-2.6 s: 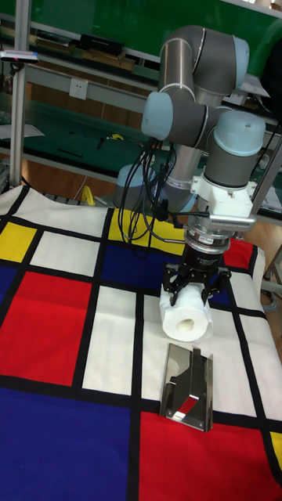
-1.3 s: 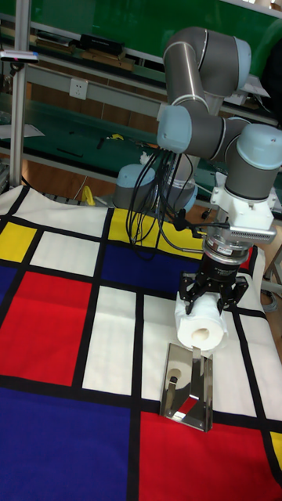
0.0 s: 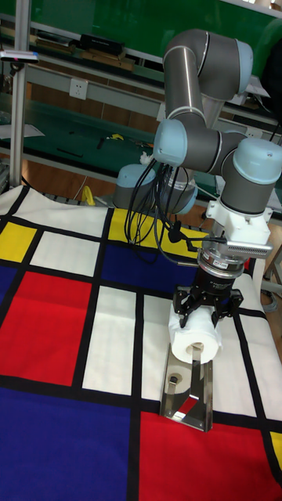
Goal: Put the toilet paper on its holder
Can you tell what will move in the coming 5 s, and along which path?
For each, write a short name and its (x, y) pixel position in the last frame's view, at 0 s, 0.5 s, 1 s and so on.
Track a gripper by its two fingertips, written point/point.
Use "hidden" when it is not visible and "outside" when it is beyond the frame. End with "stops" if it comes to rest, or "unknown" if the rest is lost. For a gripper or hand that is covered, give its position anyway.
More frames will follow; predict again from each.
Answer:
white toilet paper roll: (195, 330) (195, 332) (194, 330) (192, 327) (196, 328) (200, 329) (199, 331) (198, 335) (197, 340) (195, 347) (195, 356)
metal toilet paper holder: (188, 387) (188, 387) (188, 387) (188, 387) (188, 387) (188, 387) (188, 387) (188, 387) (187, 387) (187, 389) (186, 393)
black two-finger gripper: (182, 326)/(215, 325) (182, 328)/(215, 327) (181, 326)/(213, 325) (180, 322)/(211, 322) (183, 323)/(215, 323) (188, 325)/(221, 325) (187, 327)/(220, 328) (185, 331)/(219, 331) (184, 337)/(218, 336) (182, 344)/(217, 342) (182, 352)/(218, 350)

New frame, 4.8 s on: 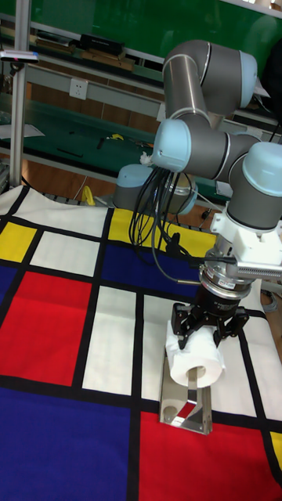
white toilet paper roll: (195, 351) (196, 363) (193, 368) (189, 371) (188, 375) (186, 379) (189, 383) (192, 387) (194, 390) (195, 393) (196, 395)
metal toilet paper holder: (186, 390) (186, 396) (186, 397) (185, 398) (184, 398) (183, 398) (184, 398) (185, 398) (186, 399) (187, 400) (188, 402)
black two-finger gripper: (182, 347)/(217, 346) (182, 359)/(219, 357) (180, 364)/(216, 361) (176, 367)/(213, 364) (175, 371)/(212, 368) (173, 375)/(210, 372) (176, 379)/(213, 377) (178, 384)/(215, 381) (179, 388)/(219, 384) (180, 391)/(222, 387) (181, 394)/(226, 389)

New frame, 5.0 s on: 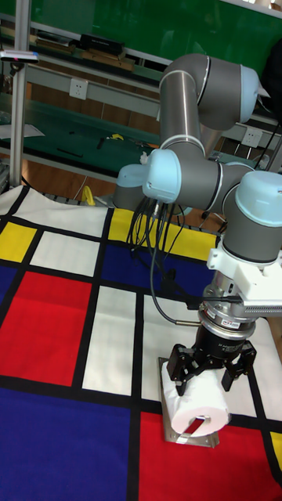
black two-finger gripper: (181, 394)/(226, 389) (182, 396)/(229, 390) (183, 396)/(230, 390) (183, 393)/(230, 388) (181, 385)/(226, 380) (181, 378)/(217, 375) (184, 373)/(205, 371) (186, 372)/(192, 372) (172, 365)/(175, 365) (154, 357)/(157, 357) (144, 353)/(147, 353)

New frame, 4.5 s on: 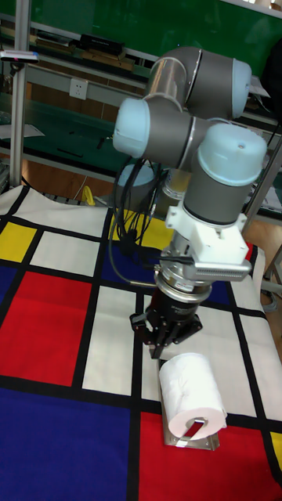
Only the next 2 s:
black two-finger gripper: (154, 357)/(157, 357) (144, 353)/(147, 353) (135, 348)/(138, 348) (127, 344)/(130, 344) (120, 340)/(123, 340)

